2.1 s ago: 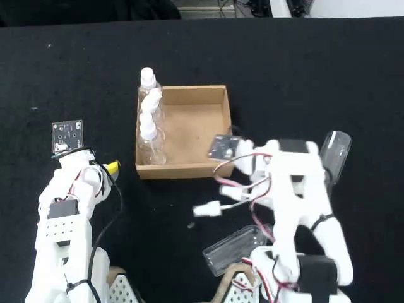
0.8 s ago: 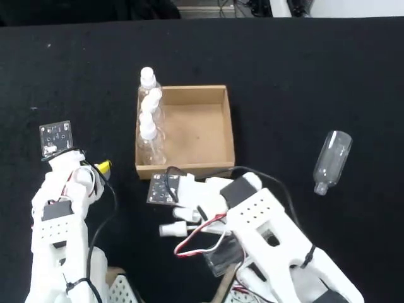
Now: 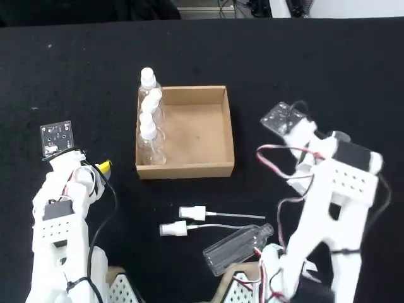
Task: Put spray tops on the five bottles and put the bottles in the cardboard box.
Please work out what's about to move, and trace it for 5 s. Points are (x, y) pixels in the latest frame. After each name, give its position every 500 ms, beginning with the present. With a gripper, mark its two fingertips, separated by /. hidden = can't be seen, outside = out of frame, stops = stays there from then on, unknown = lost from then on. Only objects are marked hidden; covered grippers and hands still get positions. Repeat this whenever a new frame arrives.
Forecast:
white spray top with tube: (211, 214) (211, 214) hidden hidden hidden hidden (194, 205) (194, 203) (189, 202) (182, 207) (180, 210)
white spray top with tube: (193, 227) (193, 227) (193, 227) (193, 227) (193, 227) (193, 227) (193, 227) (193, 227) (187, 229) (177, 231) (174, 231)
left gripper: (110, 163)/(106, 174) (89, 157)/(85, 169) (71, 160)/(69, 173) (71, 162)/(70, 174) (71, 162)/(70, 174) (71, 162)/(70, 174) (71, 162)/(70, 174) (71, 162)/(70, 174) (71, 162)/(70, 174) (68, 163)/(67, 175) (66, 163)/(65, 175)
right gripper: (298, 184)/(309, 175) (247, 204)/(254, 189) (197, 225)/(203, 209) (195, 225)/(201, 209) (204, 227)/(210, 210) (204, 230)/(209, 213) (195, 229)/(200, 212) (191, 224)/(195, 207) (186, 225)/(190, 208) (176, 230)/(181, 213) (197, 234)/(195, 217)

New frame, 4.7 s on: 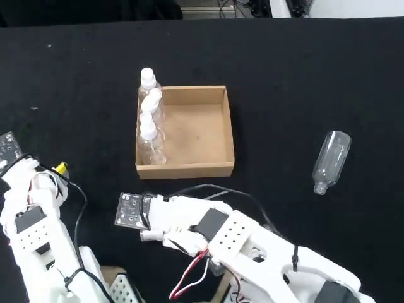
clear plastic bottle: (236, 249) (236, 249) (236, 249) (236, 249) (228, 227) (226, 224) (230, 226) (264, 195) (318, 171) (306, 174) (290, 178)
white spray top with tube: (174, 231) (174, 231) (174, 231) (174, 231) (173, 223) stops
right gripper: (172, 232)/(177, 215) (214, 236)/(208, 218) (242, 242)/(227, 222) (239, 252)/(221, 227) (229, 240)/(224, 213) (226, 238)/(225, 210) (230, 240)/(229, 213) (260, 189)/(276, 198) (306, 168)/(333, 176) (295, 166)/(322, 174) (284, 168)/(301, 175)

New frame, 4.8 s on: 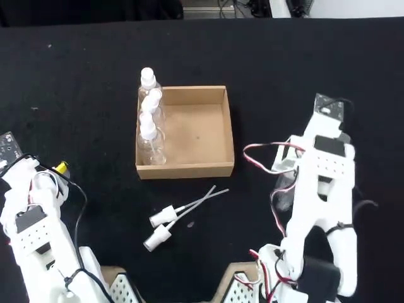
clear plastic bottle: (289, 179) (291, 177) (292, 176) (293, 176) (290, 180) (292, 190) (294, 197) (289, 191) (294, 186) (295, 183) (294, 180)
right gripper: (279, 165)/(305, 176) (291, 173)/(295, 174) (302, 181)/(284, 172) (305, 186)/(281, 171) (298, 193)/(283, 170) (290, 201)/(293, 177) (284, 206)/(303, 187) (277, 196)/(303, 187) (280, 190)/(307, 182) (281, 186)/(308, 177) (280, 180)/(307, 172)

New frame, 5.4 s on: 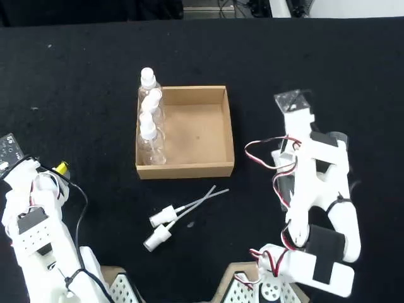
clear plastic bottle: (290, 176) (288, 172) (288, 172) (287, 172) (285, 166) (282, 157) (270, 155) (258, 154) (263, 153) (279, 153) (282, 153)
left gripper: (66, 163)/(65, 175) (66, 163)/(65, 175) (66, 163)/(65, 175) (66, 163)/(65, 175) (66, 163)/(65, 175) (75, 166)/(71, 176) (97, 173)/(86, 179) (120, 179)/(101, 181) (148, 210)/(128, 202) (163, 238)/(146, 222) (172, 247)/(152, 228)
right gripper: (276, 174)/(304, 169) (275, 170)/(302, 169) (275, 169)/(302, 169) (273, 168)/(301, 169) (272, 164)/(300, 162) (268, 156)/(296, 152) (255, 153)/(285, 150) (242, 149)/(273, 149) (247, 146)/(279, 147) (262, 144)/(294, 148) (264, 144)/(297, 148)

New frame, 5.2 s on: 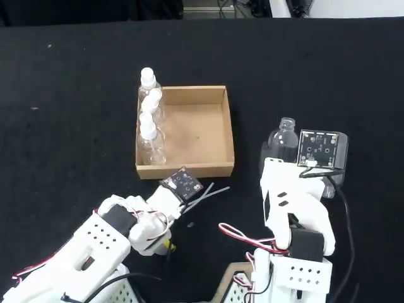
white spray top with tube: (181, 207) (180, 209) (182, 212) (184, 215) stops
white spray top with tube: (172, 221) (174, 223) (176, 225) (179, 228) (160, 220) (134, 209) (109, 198) (67, 191) (47, 182) (51, 179) (58, 177)
left gripper: (174, 247)/(151, 227) (169, 252)/(153, 230) (168, 252)/(155, 231) (167, 252)/(157, 232) (145, 244)/(137, 224) (117, 233)/(111, 214) (90, 222)/(85, 203) (58, 217)/(46, 200) (46, 206)/(33, 194) (50, 201)/(36, 189) (55, 198)/(41, 188)

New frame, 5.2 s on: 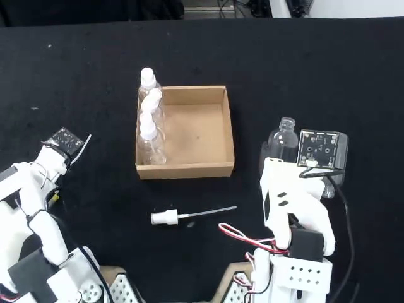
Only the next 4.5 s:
clear plastic bottle: (282, 153) (282, 153) (282, 153) (282, 153) (282, 153) (282, 153) (282, 153) (282, 153) (282, 153) (273, 153)
white spray top with tube: (61, 177) (61, 177) (61, 178) (63, 180) (73, 185) (66, 187) (32, 208) (22, 199) (25, 199) hidden
left gripper: (57, 197)/(43, 187) (57, 198)/(42, 187) (56, 199)/(42, 187) (54, 201)/(42, 188) (52, 205)/(44, 189) (46, 206)/(41, 191) (15, 203)/(18, 189) (49, 184)/(15, 183) (34, 180)/(16, 184) (30, 158)/(14, 165)
right gripper: (264, 144)/(297, 148) (264, 144)/(297, 148) (264, 144)/(297, 148) (264, 144)/(297, 148) (264, 144)/(297, 148) (264, 144)/(297, 148) (264, 144)/(297, 148) (264, 144)/(297, 148) (264, 144)/(297, 148) (256, 144)/(289, 147)

